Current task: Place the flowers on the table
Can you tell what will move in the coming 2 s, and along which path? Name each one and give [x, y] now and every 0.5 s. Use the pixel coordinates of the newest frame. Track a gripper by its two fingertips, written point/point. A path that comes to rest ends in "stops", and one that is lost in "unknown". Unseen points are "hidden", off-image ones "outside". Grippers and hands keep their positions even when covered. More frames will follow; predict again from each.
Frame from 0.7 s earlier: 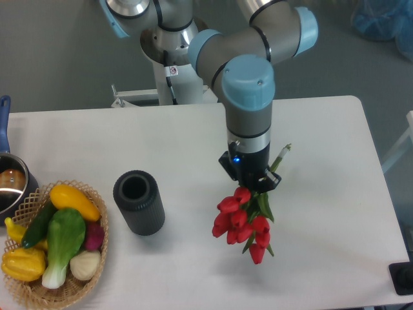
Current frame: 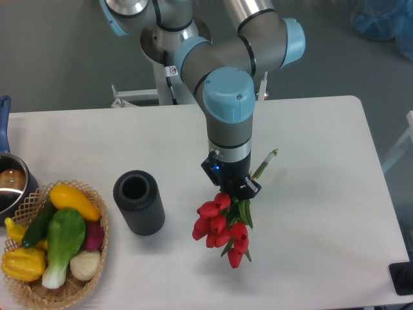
red tulip bouquet: [231, 214] [234, 209] [226, 209] [220, 212] [220, 212]
gripper: [233, 199]/[230, 198] [238, 194]/[235, 192] [237, 196]/[230, 192] [246, 200]/[223, 185] [254, 206]/[223, 187]

